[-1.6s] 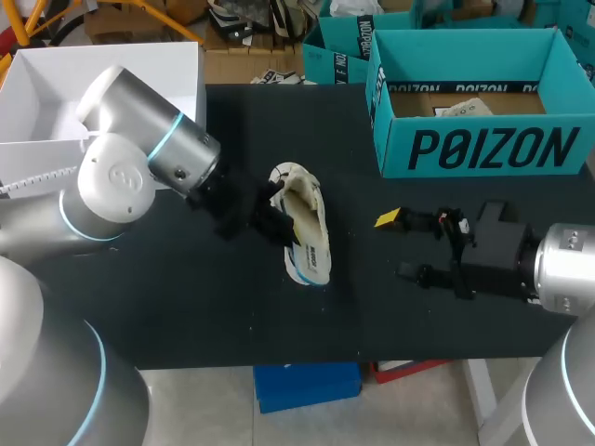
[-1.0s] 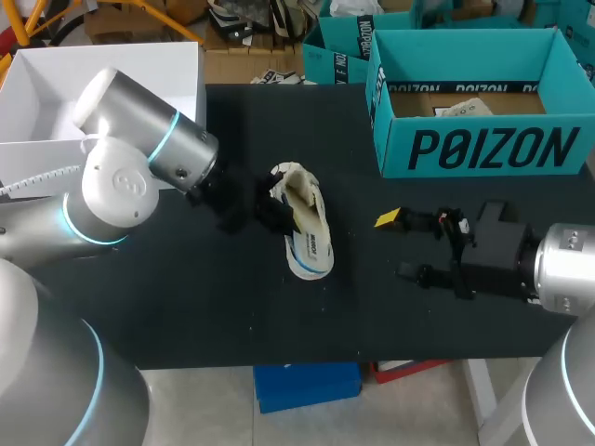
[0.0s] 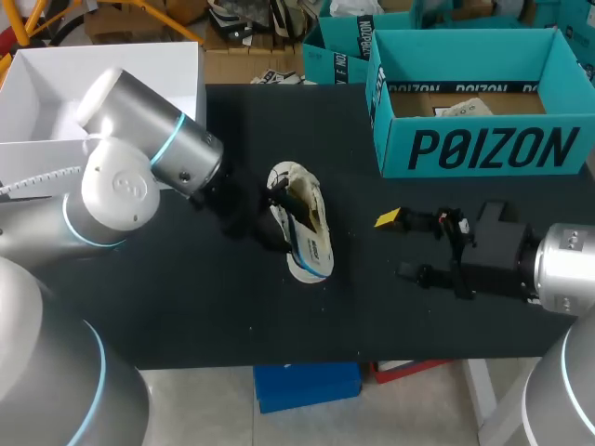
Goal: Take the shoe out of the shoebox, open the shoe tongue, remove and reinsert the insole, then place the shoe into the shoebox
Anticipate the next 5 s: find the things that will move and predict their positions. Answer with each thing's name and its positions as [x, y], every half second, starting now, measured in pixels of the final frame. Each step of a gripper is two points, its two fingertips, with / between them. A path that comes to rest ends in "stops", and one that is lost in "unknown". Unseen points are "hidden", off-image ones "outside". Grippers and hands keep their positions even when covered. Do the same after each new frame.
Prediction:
white insole with blue edge: [308, 232] [308, 230] [309, 228] [310, 226] [310, 224] [311, 223] [313, 227] [317, 235] [320, 242] stops
robot's left gripper: [316, 231]/[295, 250] [310, 248]/[308, 250] [308, 242]/[305, 244] [308, 238]/[306, 240] [305, 237]/[303, 239] [303, 234]/[301, 236] [310, 236]/[308, 238] [327, 249]/[325, 251] [332, 250]/[313, 266] [314, 228]/[296, 242] [314, 231]/[297, 243]

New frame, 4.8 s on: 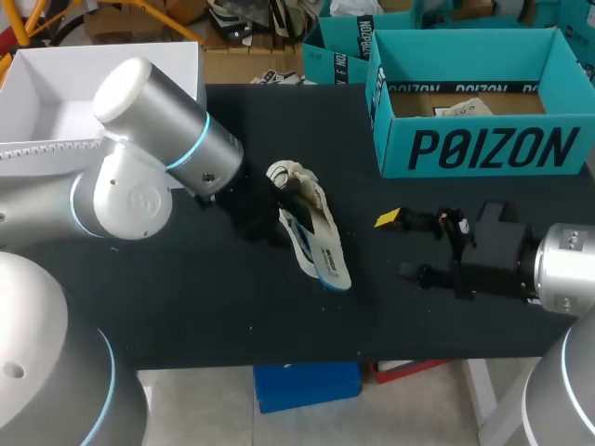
white insole with blue edge: [320, 242] [322, 243] [324, 244] [326, 244] [324, 241] [323, 238] [320, 231] [315, 229] [315, 229] [315, 228] [313, 223]
robot's left gripper: [313, 232]/[295, 245] [313, 230]/[301, 238] [314, 237]/[312, 237] [318, 240]/[317, 241] [316, 242]/[315, 243] [315, 234]/[314, 235] [310, 223]/[309, 225] [312, 216]/[306, 223] [328, 222]/[311, 240] [319, 238]/[317, 240] [314, 232]/[312, 234]

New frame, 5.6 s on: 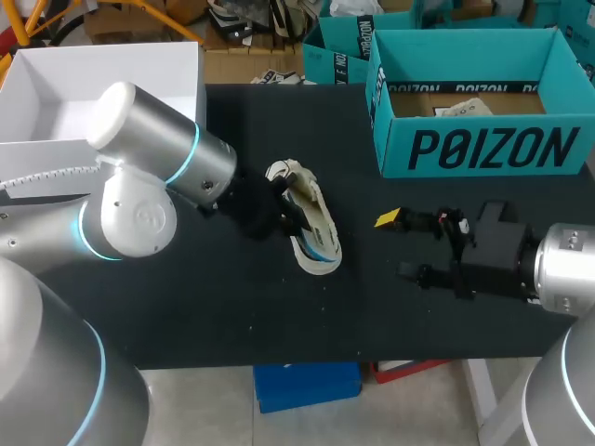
white sneaker: [304, 217] [303, 218] [303, 218] [303, 218] [303, 218] [303, 218] [305, 219] [304, 223] [295, 229] [289, 234] [289, 235]
white insole with blue edge: [312, 221] [311, 227] [311, 227] [311, 227] [311, 227] [312, 227] [315, 230] [310, 234] [292, 240] [280, 247] [280, 251]
robot's left gripper: [311, 229]/[309, 231] [320, 219]/[300, 239] [299, 213]/[269, 246] [289, 203]/[259, 237] [295, 198]/[263, 230] [304, 203]/[278, 221] [297, 214]/[296, 215] [291, 221]/[289, 221] [282, 223]/[280, 223] [274, 225]/[268, 226] [302, 222]/[265, 236]
robot's right gripper: [378, 224]/[394, 265] [378, 225]/[394, 266] [384, 202]/[404, 239] [370, 195]/[401, 221] [355, 193]/[394, 209] stops

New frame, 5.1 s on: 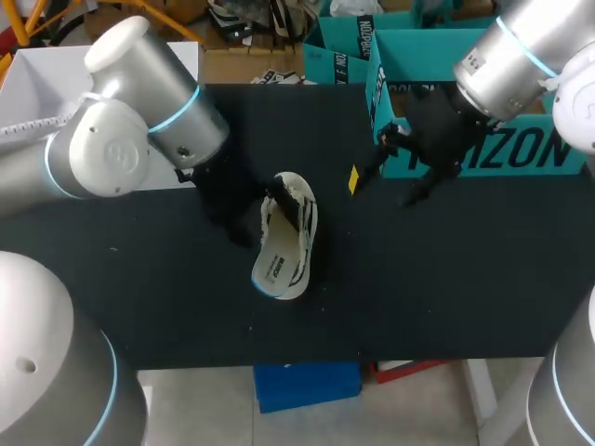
white insole with blue edge: [280, 251] [280, 251] [283, 248] [286, 245] [289, 249] [295, 239] [284, 240] [284, 240] [282, 239] stops
robot's left gripper: [300, 229]/[259, 245] [280, 255]/[253, 272] [279, 269]/[276, 272] [286, 262]/[283, 265] [287, 268]/[285, 270] [283, 267]/[282, 270] [271, 270]/[271, 273] [271, 269]/[270, 272] [269, 263]/[269, 266] [266, 268]/[266, 270] [265, 268]/[265, 270]
robot's right gripper: [352, 191]/[392, 206] [352, 191]/[392, 206] [352, 191]/[392, 206] [352, 191]/[392, 206] [352, 191]/[392, 206] [352, 191]/[392, 206] [352, 191]/[392, 206] [352, 191]/[392, 206] [352, 191]/[392, 206] [348, 182]/[386, 198] [333, 184]/[360, 206]

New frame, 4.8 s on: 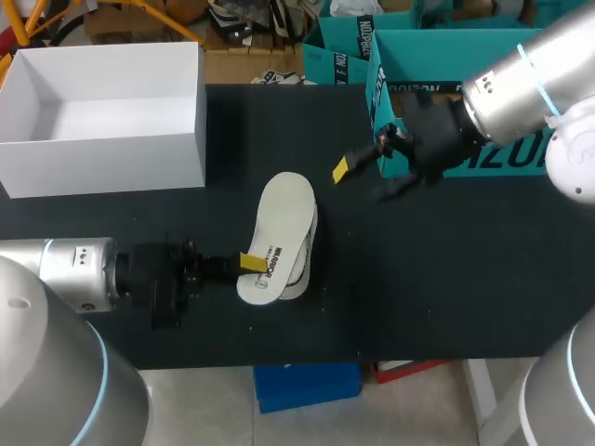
robot's left gripper: [265, 268]/[265, 270] [265, 267]/[265, 270] [265, 267]/[265, 270] [266, 268]/[266, 270] [265, 267]/[265, 270] [266, 267]/[266, 270] [265, 267]/[265, 270] [265, 266]/[265, 273] [253, 243]/[249, 272] [256, 214]/[251, 244] [279, 203]/[275, 223]
robot's right gripper: [336, 179]/[368, 197] [333, 189]/[355, 213] [334, 189]/[348, 214] [321, 201]/[321, 227] [301, 196]/[306, 224] [290, 207]/[295, 232] [285, 224]/[287, 234] [285, 227]/[285, 229] stops

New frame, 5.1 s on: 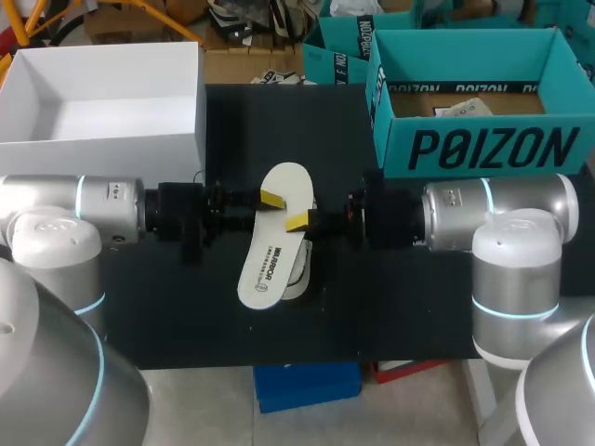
white insole with blue edge: [277, 235] [277, 235] [277, 235] [278, 238] [275, 259] [271, 282] [267, 293] [269, 289] [273, 283] [276, 279] [280, 273]
robot's left gripper: [282, 205]/[279, 220] [278, 213]/[277, 222] [274, 216]/[273, 223] [274, 221]/[274, 223] [274, 239]/[273, 240] [268, 266]/[267, 268] [265, 276]/[264, 278] [266, 276]/[265, 278] [275, 265]/[273, 267] [276, 263]/[275, 265] [281, 255]/[279, 257]
robot's right gripper: [285, 227]/[285, 229] [285, 227]/[285, 229] [285, 227]/[285, 229] [285, 226]/[286, 230] [302, 220]/[318, 246] [332, 236]/[354, 267] [351, 251]/[375, 282] stops

